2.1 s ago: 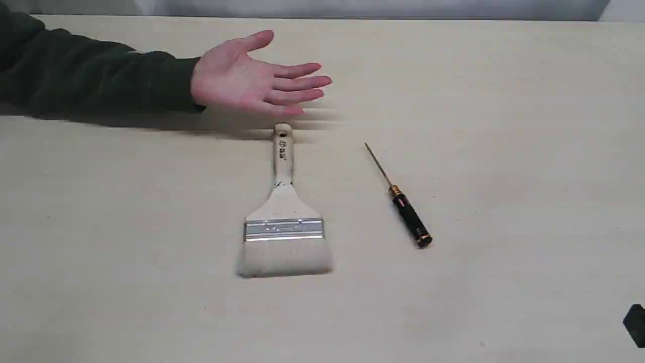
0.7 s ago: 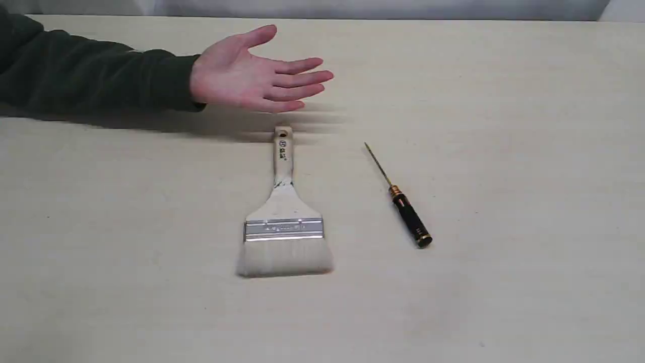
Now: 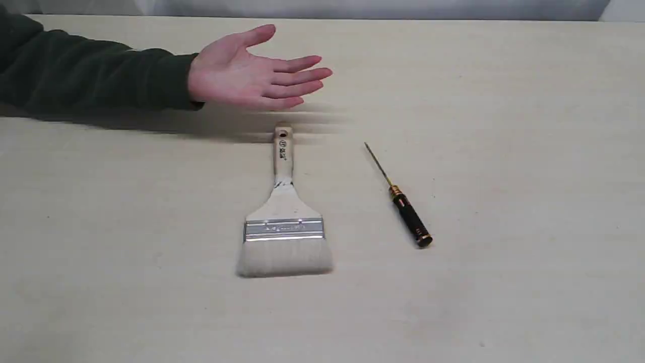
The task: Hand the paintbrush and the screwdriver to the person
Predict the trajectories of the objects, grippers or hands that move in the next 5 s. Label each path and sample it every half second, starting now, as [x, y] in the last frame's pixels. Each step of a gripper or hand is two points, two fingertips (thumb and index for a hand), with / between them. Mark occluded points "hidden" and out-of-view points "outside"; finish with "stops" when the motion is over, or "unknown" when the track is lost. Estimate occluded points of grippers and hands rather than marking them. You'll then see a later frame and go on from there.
black-handled screwdriver: [399, 197] [399, 197] [399, 197] [399, 197] [399, 197] [399, 197] [396, 198] [393, 197] [394, 165] [379, 96] [341, 27]
person's hand: [273, 28]/[319, 58] [272, 24]/[318, 51] [272, 20]/[317, 42] [272, 20]/[315, 42] [273, 24]/[317, 47] [275, 28]/[318, 52] stops
robot's right gripper: outside outside outside [432, 98]/[472, 90] [393, 177]/[437, 168] [387, 209]/[429, 198] [369, 224]/[409, 211] [392, 222]/[407, 216] [392, 189]/[407, 183] [377, 118]/[393, 114] [338, 43]/[355, 40]

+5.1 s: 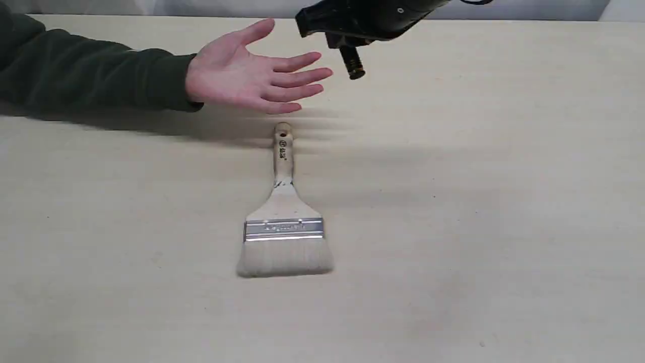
black-handled screwdriver: [334, 13] [294, 35] [263, 53] [264, 53] hidden hidden hidden hidden hidden hidden hidden
wide wooden paintbrush: [284, 210] [284, 210] [284, 210] [284, 210] [284, 210] [284, 210] [284, 210] [284, 210] [282, 209] [294, 212] [306, 220]
person's hand: [272, 22]/[319, 55] [271, 22]/[318, 55] [269, 21]/[316, 54] [249, 15]/[293, 36] [214, 1]/[248, 2] outside outside outside [280, 10]/[322, 43] [283, 21]/[324, 54] [284, 25]/[326, 59]
robot's right gripper: [330, 41]/[346, 37] [261, 42]/[277, 39] [259, 76]/[275, 73] [250, 36]/[291, 27] [301, 80]/[344, 66] [284, 169]/[327, 155] [264, 177]/[305, 168] [262, 193]/[302, 185] [245, 186]/[286, 179] [267, 200]/[304, 187] [283, 209]/[305, 198]

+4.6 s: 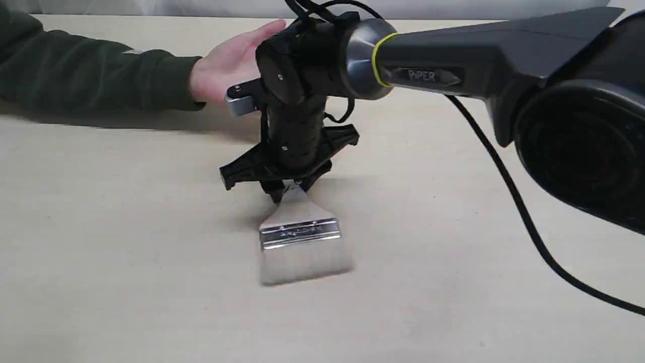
wide wooden paintbrush: [297, 213] [308, 222] [304, 190] [291, 131] [284, 89] [286, 76] [275, 52] [255, 22] hidden hidden hidden
person's hand: [284, 23]/[324, 56] [284, 26]/[326, 59] [280, 28]/[324, 59] [274, 29]/[321, 58] [267, 33]/[318, 58] [261, 40]/[315, 61] [248, 30]/[298, 47] [232, 9]/[269, 22] outside outside outside
robot's right gripper: [275, 201]/[302, 191] [281, 211]/[303, 199] [296, 230]/[317, 216] [269, 140]/[293, 126] [261, 26]/[287, 18] [259, 37]/[282, 31] [247, 54]/[290, 45] [275, 17]/[318, 5] [339, 49]/[379, 37] [463, 144]/[468, 143] [533, 191]/[536, 190]

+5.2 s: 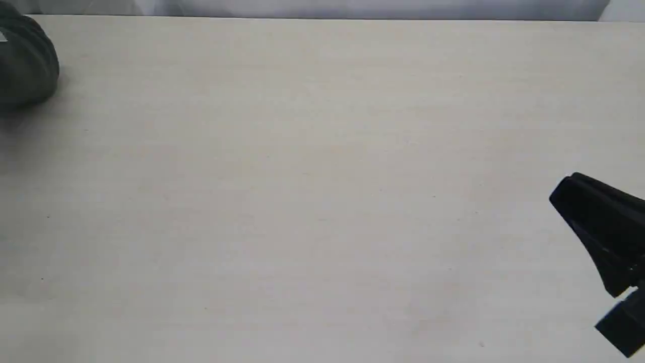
robot's right gripper: [558, 193]/[561, 192] outside [628, 193]/[633, 189] [586, 230]/[590, 227] [585, 230]/[589, 227] [619, 218]/[625, 215] outside outside outside outside outside

